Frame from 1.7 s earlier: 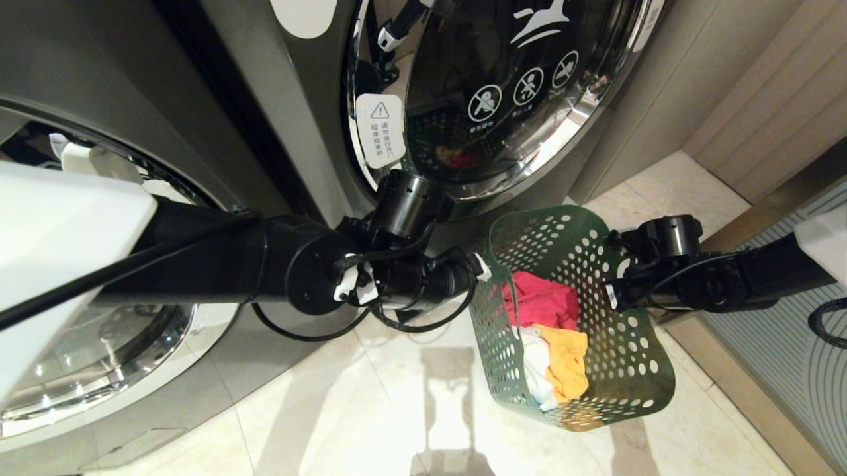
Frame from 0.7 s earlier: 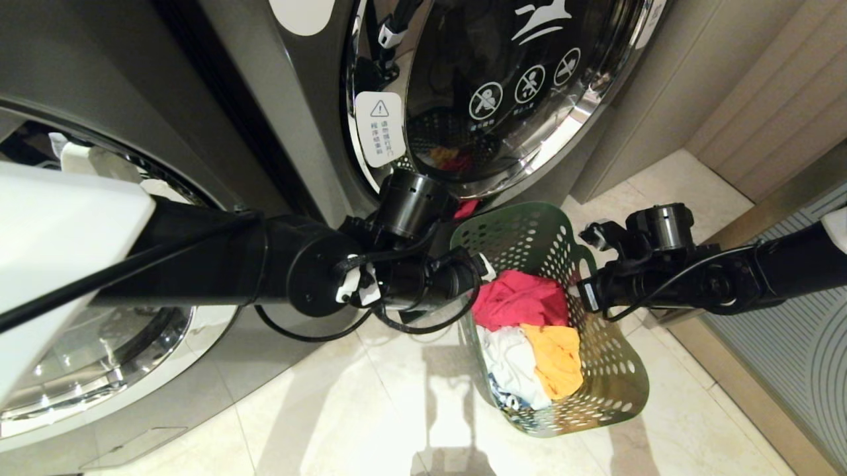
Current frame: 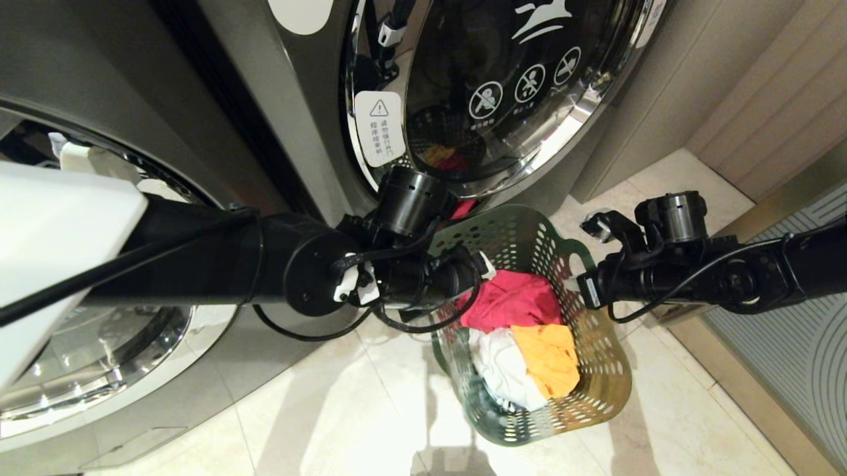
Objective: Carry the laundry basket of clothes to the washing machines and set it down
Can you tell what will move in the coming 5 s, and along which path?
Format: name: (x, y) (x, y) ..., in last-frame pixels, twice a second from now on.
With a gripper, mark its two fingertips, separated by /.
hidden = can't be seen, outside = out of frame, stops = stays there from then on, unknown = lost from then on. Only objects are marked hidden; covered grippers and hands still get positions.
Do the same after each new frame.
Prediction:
green laundry basket with clothes: (531, 325) (540, 315) stops
robot's left gripper: (437, 306)/(497, 276) (440, 308)/(500, 278) (440, 309)/(500, 279) (440, 309)/(501, 280) (441, 310)/(502, 280) (445, 312)/(506, 282) (446, 313)/(509, 284) (443, 305)/(504, 275) (436, 296)/(450, 289) (322, 320)/(325, 319) (104, 368)/(107, 367)
robot's right gripper: (567, 279)/(574, 276) (560, 266)/(567, 263) (552, 262)/(558, 259) (554, 266)/(560, 264) (556, 267)/(562, 265) (568, 271)/(576, 268) (558, 276)/(589, 264) (572, 259)/(616, 244) (636, 266)/(659, 260) (709, 317)/(712, 317) outside

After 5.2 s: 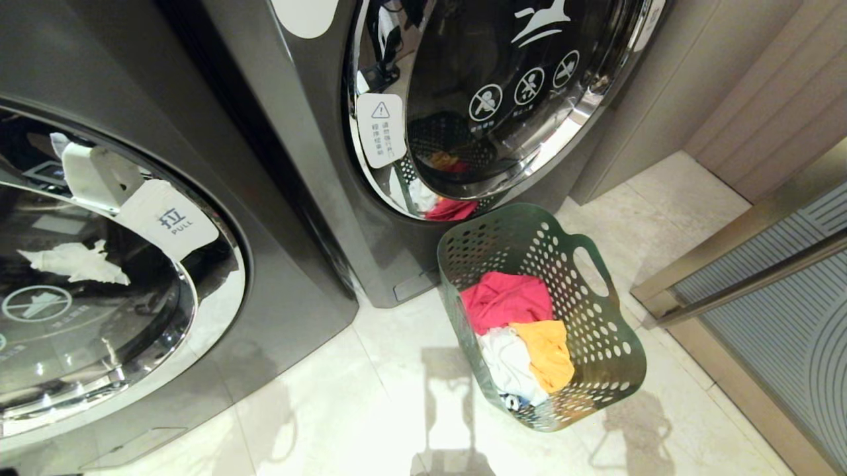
robot's left gripper: (53, 448)/(57, 448) outside outside outside outside outside outside outside stops

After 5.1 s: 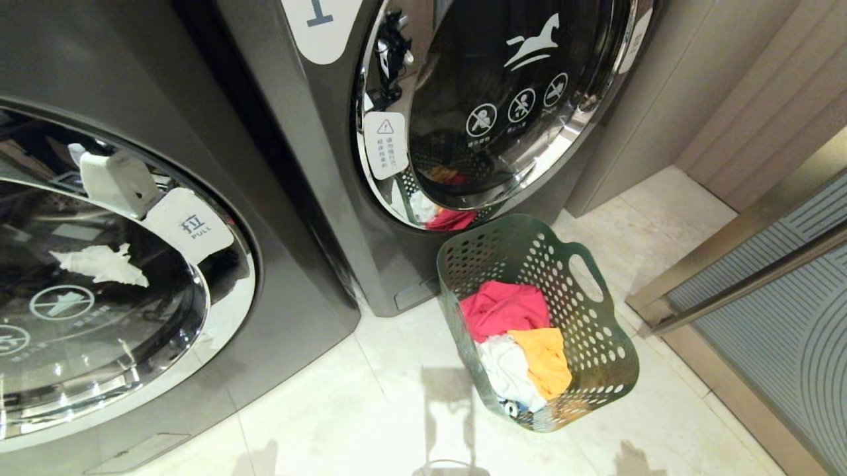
green laundry basket with clothes: (536, 323) (529, 336) (524, 353) (519, 373) (515, 392) (512, 405) (510, 413) (586, 427) (675, 446) (704, 452) (680, 452)
round chrome-rimmed washer door: (106, 278) (115, 283) (123, 291) (131, 303) (140, 316) (146, 325) (150, 331) (243, 291) (369, 267) (402, 264) (376, 264)

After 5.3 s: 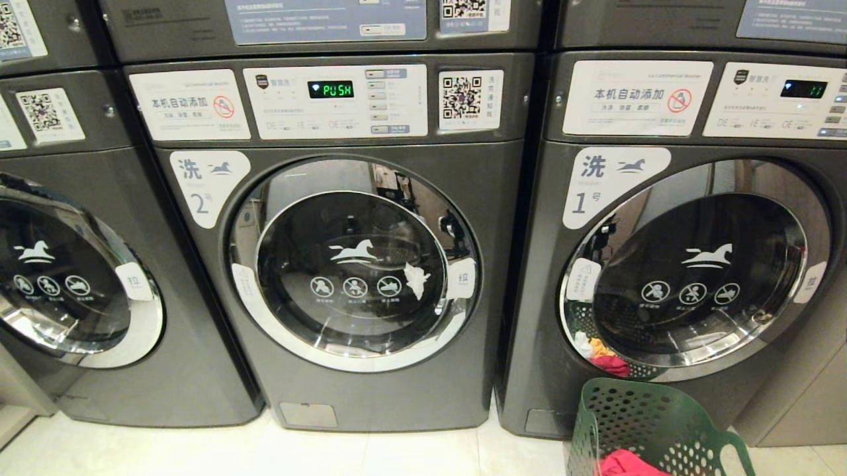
green laundry basket with clothes: (658, 452) (618, 452) (577, 451) (553, 450) (551, 448) (502, 442) (498, 440) stops
round chrome-rimmed washer door: (352, 264) (309, 265) (266, 266) (237, 265) (230, 264) (130, 303) (119, 307) stops
robot's left gripper: outside outside outside outside outside outside outside outside outside (89, 291)/(155, 269) (97, 340)/(149, 325)

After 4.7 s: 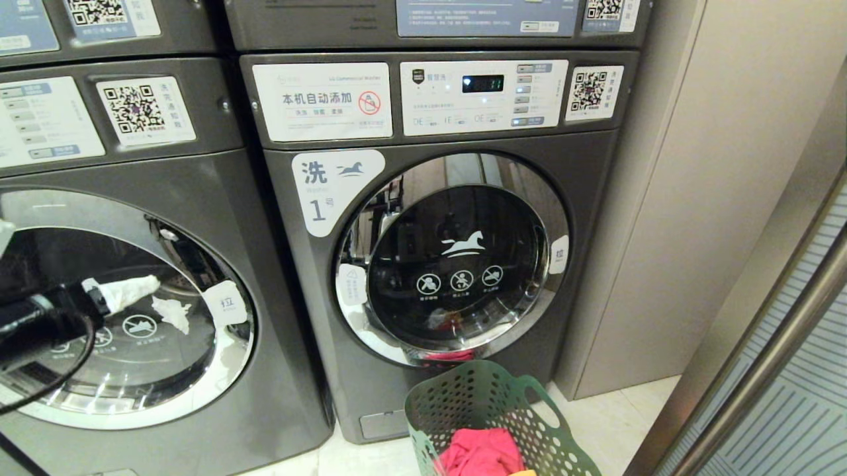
robot's left gripper: (105, 309)/(162, 290) (117, 323)/(165, 323) (167, 314)/(204, 327) (189, 318)/(223, 334) (197, 315)/(230, 330) (210, 309)/(241, 324) (223, 307)/(252, 322) (233, 306)/(257, 322) (239, 306)/(260, 327) (247, 313)/(262, 337) (250, 319)/(263, 347)

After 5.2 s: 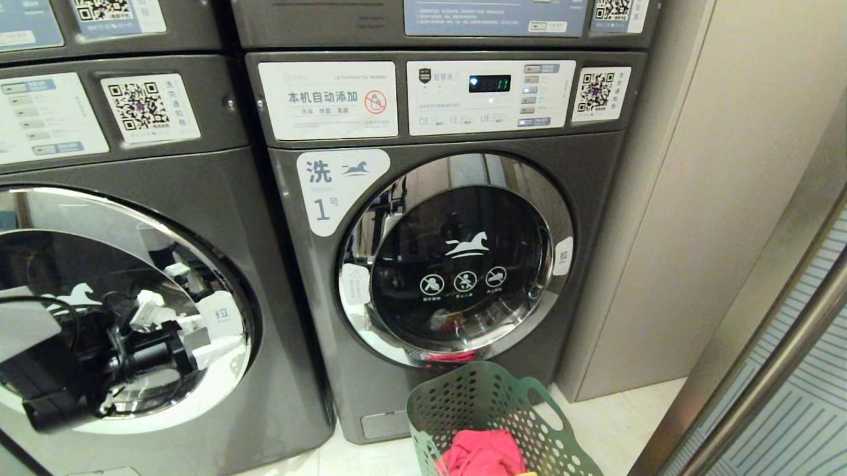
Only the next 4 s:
round chrome-rimmed washer door: (110, 312) (107, 314) (103, 318) (88, 334) (64, 367) (40, 399) (19, 418) (11, 427) (9, 427)
robot's left gripper: (250, 323)/(260, 352) (225, 325)/(237, 353) (173, 331)/(191, 355) (101, 305)/(129, 329) outside outside outside outside outside

